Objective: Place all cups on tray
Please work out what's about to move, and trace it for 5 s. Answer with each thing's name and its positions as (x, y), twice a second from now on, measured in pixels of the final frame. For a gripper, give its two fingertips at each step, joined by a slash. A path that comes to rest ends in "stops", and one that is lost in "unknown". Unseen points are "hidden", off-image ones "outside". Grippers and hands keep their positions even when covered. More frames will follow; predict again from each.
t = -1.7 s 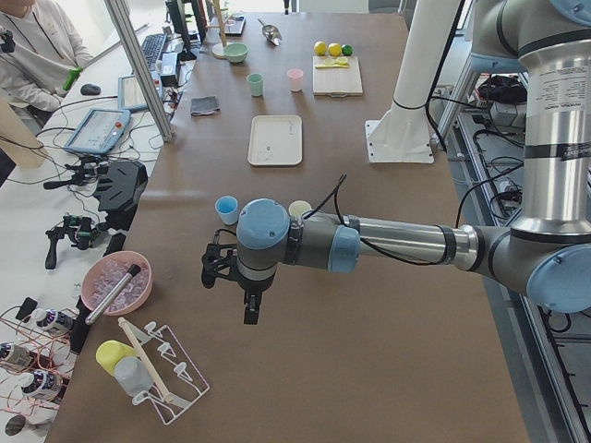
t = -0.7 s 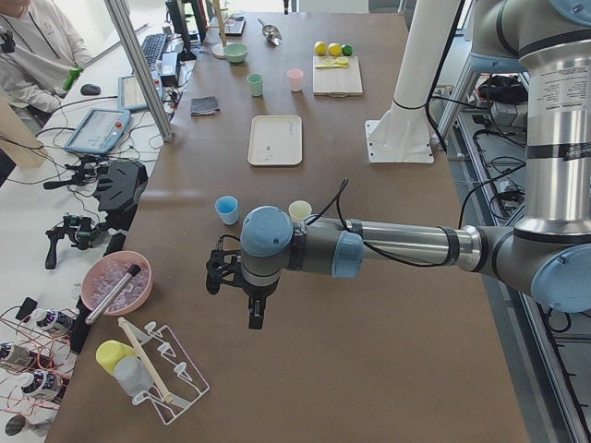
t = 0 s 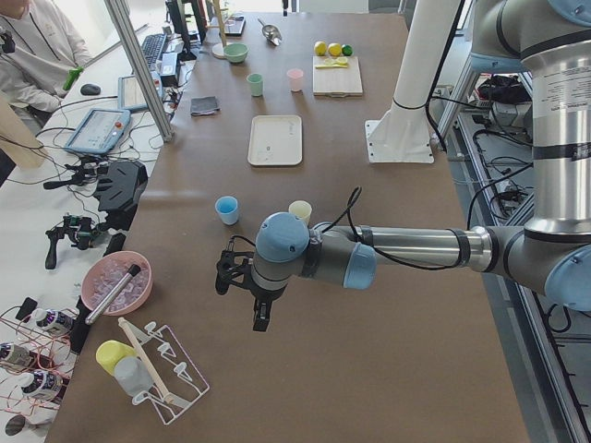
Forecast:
pink cup: (295, 79) (295, 79) (295, 79) (295, 79) (295, 80) (296, 82) (296, 102) (295, 114) (293, 117) (290, 119) hidden
pale yellow cup: (300, 214) hidden hidden hidden hidden (300, 214) (300, 214) (301, 213) (302, 209) (304, 205) (291, 178)
robot's left gripper: (258, 322)/(262, 287) (260, 303)/(263, 268) (261, 282)/(264, 250) (264, 271)/(266, 241) (266, 271)/(268, 242) (275, 255)/(274, 228) (289, 235)/(288, 213) (296, 229)/(296, 208) (303, 230)/(303, 213) (306, 214)/(306, 213) (287, 180)/(287, 179)
robot's right gripper: (286, 17)/(285, 10) (285, 33)/(283, 26) (289, 55)/(288, 49) (300, 76)/(298, 69) (301, 79)/(301, 76) (295, 81)/(295, 81) (297, 99)/(297, 99) (295, 112)/(295, 112) (292, 115)/(292, 112) (284, 97)/(286, 90) (271, 78)/(273, 70)

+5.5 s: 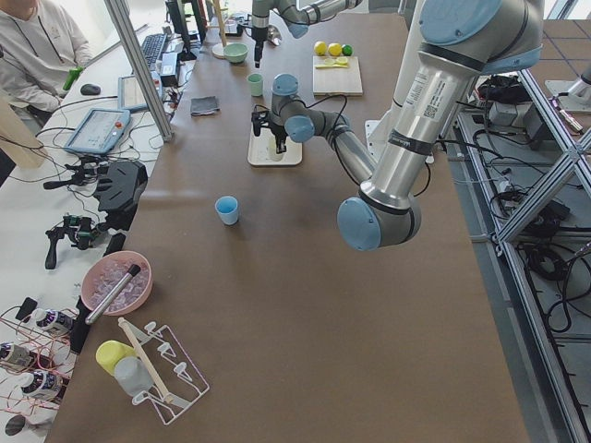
green cup: (255, 84) (255, 84) (255, 84) (258, 94) (262, 107) (264, 117) (265, 119) (266, 121) hidden hidden hidden
pale yellow cup: (276, 148) (290, 148) stops
blue cup: (227, 209) (227, 209) (227, 209) (227, 209) (227, 209) (227, 209) (227, 209) (232, 198) (246, 168) (259, 138) (263, 141)
robot's left gripper: (279, 153)/(279, 153) (292, 151)/(292, 151) (293, 151)/(291, 142) (276, 159)/(275, 140) (245, 193)/(247, 174) (228, 209)/(231, 191) (225, 222)/(227, 204) (228, 213)/(229, 209) (238, 164)/(238, 163) (260, 142)/(260, 142) (265, 144)/(265, 143)
robot's right gripper: (258, 69)/(261, 60) (257, 73)/(259, 63) (260, 80)/(263, 72) (258, 80)/(258, 80) (259, 96)/(259, 95) (269, 112)/(269, 112) (269, 115)/(272, 108) (262, 103)/(266, 95) (260, 92)/(264, 84) (263, 82)/(266, 74) (263, 80)/(267, 72)

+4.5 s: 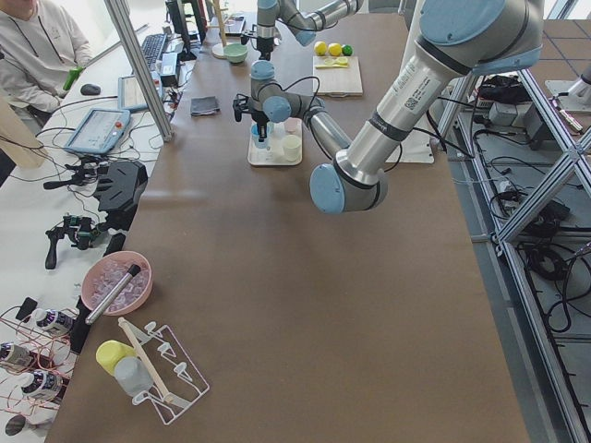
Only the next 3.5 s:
robot's left gripper: (261, 142)/(261, 142) (265, 144)/(265, 143) (256, 147)/(255, 132) (238, 181)/(243, 162) (228, 251)/(243, 229) (256, 319)/(271, 290) (264, 333)/(277, 301) (264, 334)/(277, 302)
robot's right gripper: (263, 82)/(266, 74) (263, 80)/(267, 72) (261, 72)/(265, 65) (256, 49)/(258, 40) (263, 21)/(261, 13) (276, 9)/(274, 0) (281, 7)/outside (281, 7)/outside

